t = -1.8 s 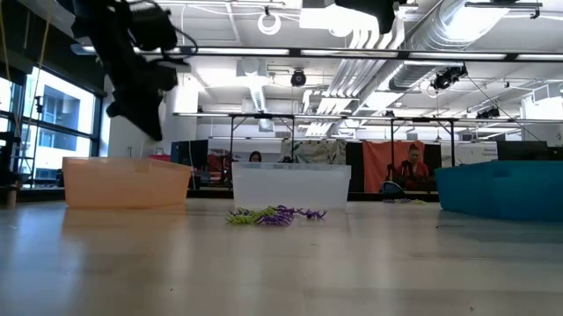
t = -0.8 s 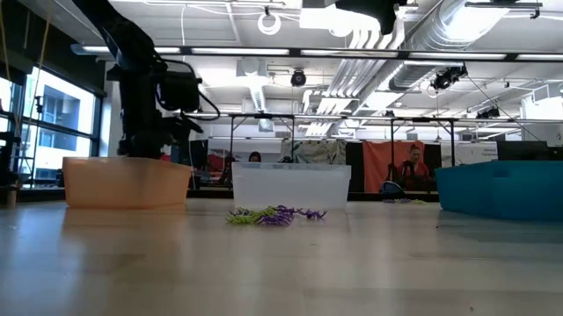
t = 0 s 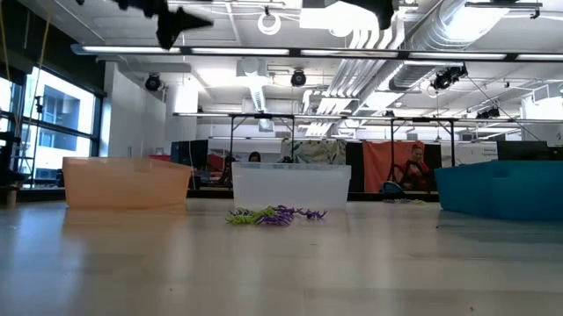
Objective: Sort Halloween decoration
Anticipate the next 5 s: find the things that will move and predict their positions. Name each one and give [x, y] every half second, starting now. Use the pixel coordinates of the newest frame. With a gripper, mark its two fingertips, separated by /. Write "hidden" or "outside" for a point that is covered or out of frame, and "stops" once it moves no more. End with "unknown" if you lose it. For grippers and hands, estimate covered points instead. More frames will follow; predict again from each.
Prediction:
robot's left gripper: [214, 21]/[213, 1] outside outside stops
robot's right gripper: outside outside outside outside outside outside outside outside outside [411, 32]/[411, 32] [481, 118]/[481, 118]

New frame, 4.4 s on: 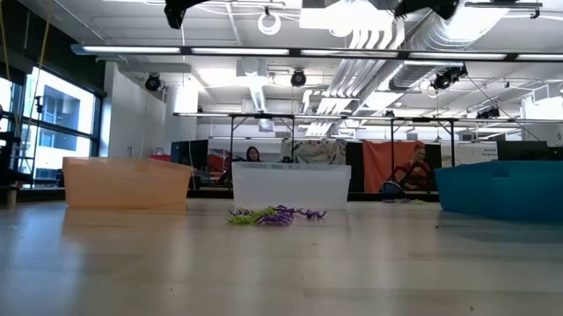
purple toy spider: [311, 214] [311, 214] [311, 214] [311, 214] [311, 214] [311, 214] [311, 214] [311, 214] [311, 214] [315, 214] [329, 213]
robot's left gripper: outside outside outside outside outside outside outside outside [214, 13]/outside [214, 20]/[217, 5] [214, 21]/[217, 6]
robot's right gripper: [400, 13]/[400, 13] [482, 103]/[482, 103] [517, 177]/[517, 177] [511, 188]/[513, 188] [481, 141]/[494, 144] outside/[359, 6] outside/[349, 11] outside/[342, 17] [329, 147]/[320, 151] [312, 219]/[304, 215] [323, 191]/[322, 191]

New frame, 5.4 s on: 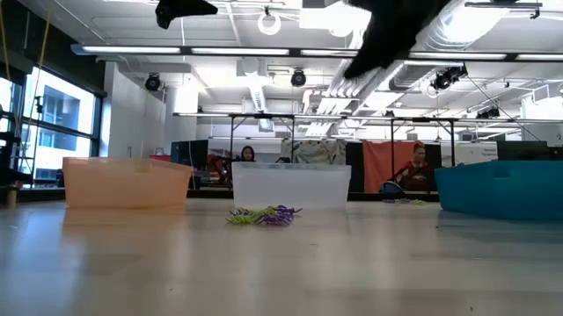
robot's left gripper: [218, 10]/outside outside stops
robot's right gripper: [345, 78]/[345, 78] [330, 11]/[330, 11] [319, 38]/[319, 38] [294, 147]/[294, 147] [292, 203]/[292, 204] [287, 201]/[295, 203] [287, 148]/[301, 153] [341, 82]/[353, 96] [334, 30]/[337, 50] [363, 109]/[379, 116] [403, 190]/[421, 190]

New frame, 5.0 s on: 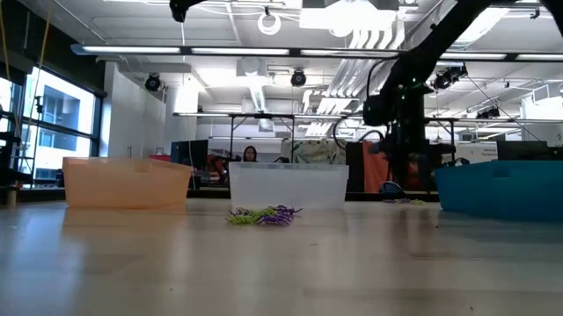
robot's left gripper: outside outside outside outside outside outside outside outside outside outside [206, 73]/[206, 73]
robot's right gripper: [403, 190]/[421, 190] [412, 204]/[427, 202] [416, 196]/[417, 196] [340, 69]/[340, 69] outside outside outside outside outside outside/[300, 2] [341, 22]/[345, 43]

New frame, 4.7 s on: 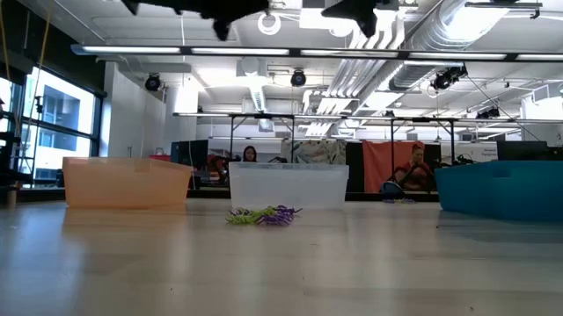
robot's left gripper: [267, 8]/[267, 8] [168, 125]/[168, 125] [128, 188]/[128, 188] [127, 195]/[127, 195] [139, 170]/[142, 168] [205, 50]/[206, 35] [233, 49]/[229, 29] [267, 130]/[255, 122] [260, 197]/[250, 194] [262, 205]/[255, 204] [263, 203]/[254, 202]
robot's right gripper: outside/[322, 16] [342, 30]/[347, 50] [342, 32]/[347, 51] [342, 32]/[347, 51] [342, 32]/[347, 50] [332, 12]/[335, 34] [334, 14]/[337, 36] [341, 26]/[344, 45] [341, 28]/[345, 47] stops

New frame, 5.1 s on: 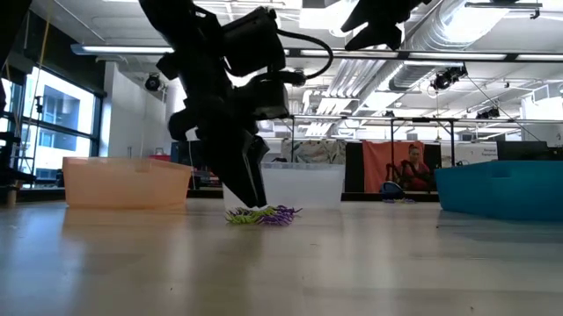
translucent white plastic bin: [282, 186] [282, 186] [282, 186] [282, 186] [279, 184] [270, 184] [266, 185] stops
purple toy spider: [245, 213] [239, 214] [216, 215] [195, 216] stops
robot's left gripper: [262, 205]/[254, 204] [258, 214]/[253, 215] [258, 207]/[258, 207] [274, 142]/[274, 142] [254, 183]/[249, 180] [239, 206]/[235, 202] [244, 190]/[239, 186] [213, 97]/[208, 86] outside stops
robot's right gripper: [342, 32]/[346, 50] [342, 33]/[347, 50] [343, 34]/[347, 51] [343, 34]/[347, 51] [343, 34]/[347, 51] [344, 35]/[348, 52] [344, 36]/[348, 53] [330, 43]/[327, 66] [274, 136]/[267, 148] [259, 199]/[257, 200] [254, 203]/[254, 202]

